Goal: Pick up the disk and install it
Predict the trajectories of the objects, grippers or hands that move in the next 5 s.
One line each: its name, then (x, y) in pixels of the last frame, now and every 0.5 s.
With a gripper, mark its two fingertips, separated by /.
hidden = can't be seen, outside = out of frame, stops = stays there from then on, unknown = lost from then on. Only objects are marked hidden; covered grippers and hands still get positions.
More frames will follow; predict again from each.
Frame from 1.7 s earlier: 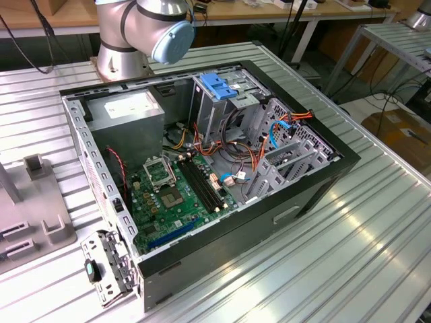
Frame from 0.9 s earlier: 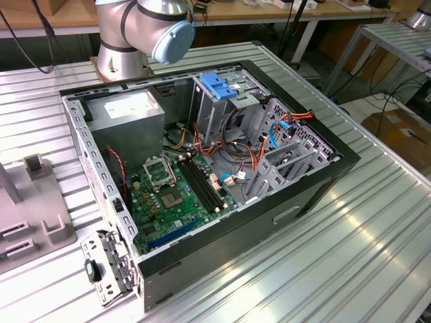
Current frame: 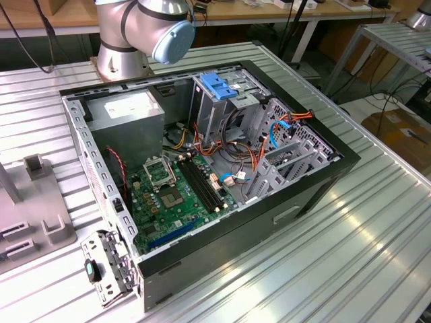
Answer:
hard disk in blue caddy: hidden hidden hidden hidden hidden hidden hidden hidden (1, 93) (4, 83) (6, 74)

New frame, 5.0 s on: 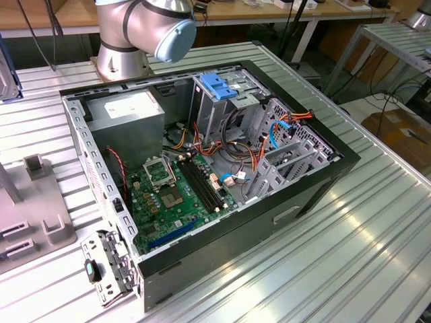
hard disk in blue caddy: (6, 74) (9, 62) (13, 55) (17, 50) (21, 49) (23, 48) (24, 48) (25, 47) (31, 47) (42, 46) (54, 45)
gripper: outside outside outside outside outside/(1, 22) (2, 12)/(6, 21) (2, 11)/(6, 21) (4, 11)/(7, 20) (16, 10)/(20, 20) (31, 9)/(35, 19) (46, 9)/(50, 18)

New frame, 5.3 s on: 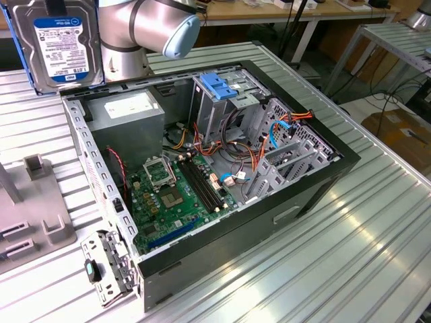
hard disk in blue caddy: (61, 44) (72, 44) (84, 43) (93, 42) (101, 43) (106, 47) (107, 48) (108, 48) (109, 48) (114, 48) (120, 47)
gripper: (55, 8)/(60, 17) (69, 8)/(74, 17) (80, 8)/(86, 16) (89, 7)/(95, 16) (100, 12)/(106, 21) (103, 15)/(110, 24) (103, 16)/(110, 24) (104, 16)/(110, 24) (105, 15)/(112, 24) (111, 15)/(118, 24) (118, 15)/(125, 23)

